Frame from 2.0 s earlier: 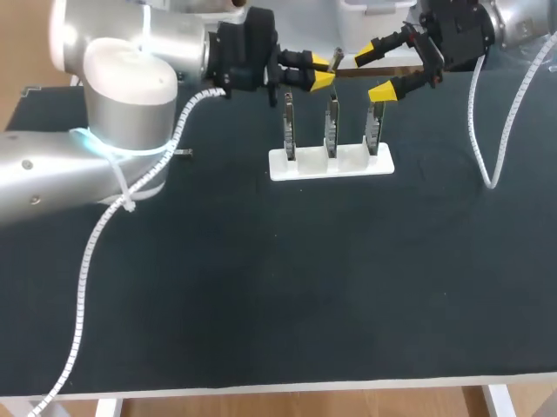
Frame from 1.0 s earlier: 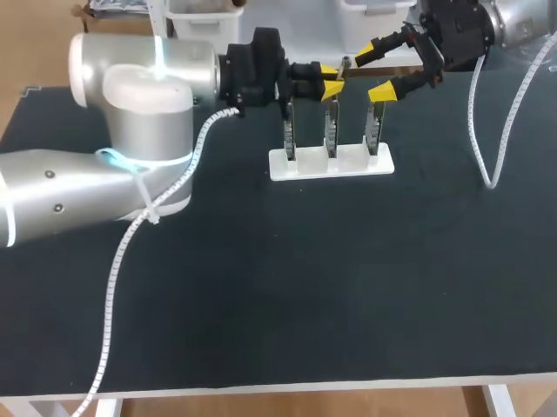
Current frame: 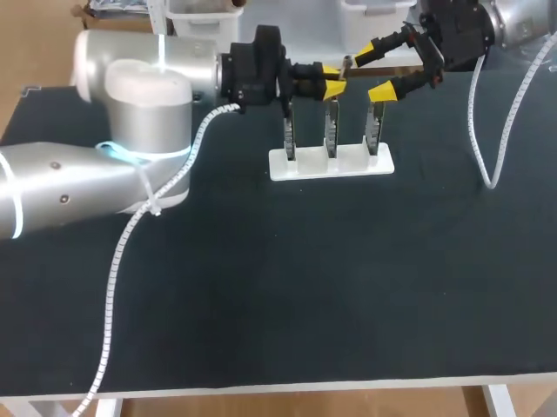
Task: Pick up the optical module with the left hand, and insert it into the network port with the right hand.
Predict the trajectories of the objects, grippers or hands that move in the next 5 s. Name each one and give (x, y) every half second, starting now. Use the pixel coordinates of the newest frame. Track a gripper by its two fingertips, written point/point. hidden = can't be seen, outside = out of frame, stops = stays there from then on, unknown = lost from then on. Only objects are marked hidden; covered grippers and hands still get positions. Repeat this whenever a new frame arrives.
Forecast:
robot's right gripper: (369, 94)/(355, 62) (369, 94)/(355, 62) (369, 94)/(355, 62) (369, 94)/(355, 62) (359, 90)/(345, 57) (353, 89)/(340, 52) (347, 90)/(333, 53) (347, 89)/(333, 52) (344, 82)/(335, 59) (340, 71)/(338, 65) (340, 72)/(338, 66)

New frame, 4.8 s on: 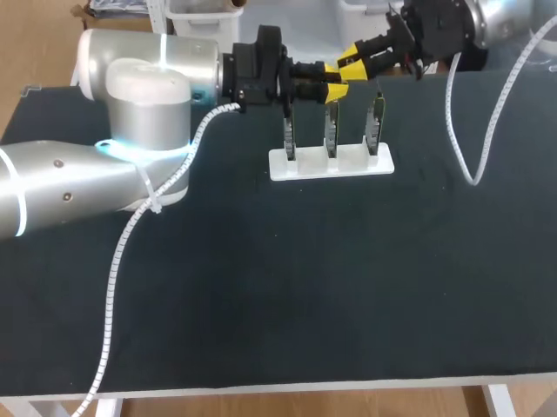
silver optical module: (346, 74) (346, 74) (346, 75) (346, 75) (346, 75) (346, 75) (345, 75) (344, 74) (340, 79) stops
robot's left gripper: (343, 77)/(345, 87) (340, 63)/(347, 101) (337, 63)/(344, 102) (332, 62)/(338, 99) (311, 61)/(316, 96) stops

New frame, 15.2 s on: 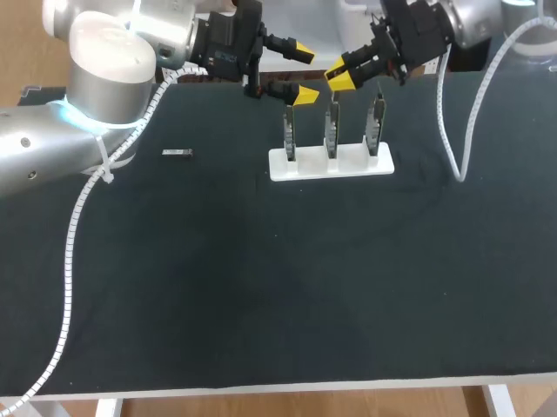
robot's right gripper: (329, 84)/(327, 78) (329, 88)/(327, 82) (328, 91)/(326, 85) (331, 99)/(324, 81) (334, 104)/(322, 70) (339, 94)/(326, 58) (341, 92)/(328, 56) (336, 79)/(333, 69) (334, 74)/(334, 74) stops

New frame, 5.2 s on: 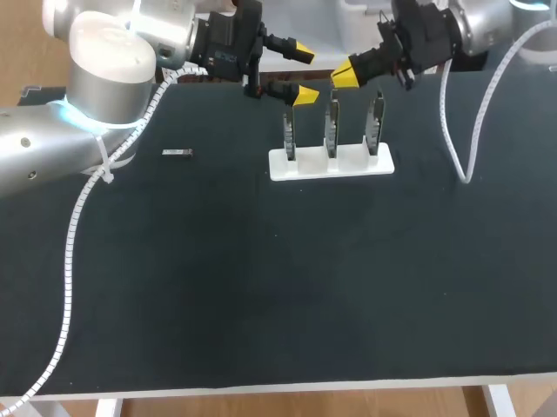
robot's right gripper: (333, 79)/(333, 79) (335, 82)/(335, 82) (335, 83)/(335, 83) (336, 89)/(335, 88) (336, 91)/(335, 91) (336, 83)/(336, 83) (370, 72)/(370, 72) (396, 67)/(396, 67) (402, 76)/(395, 54) (404, 86)/(392, 48) (415, 95)/(402, 58)

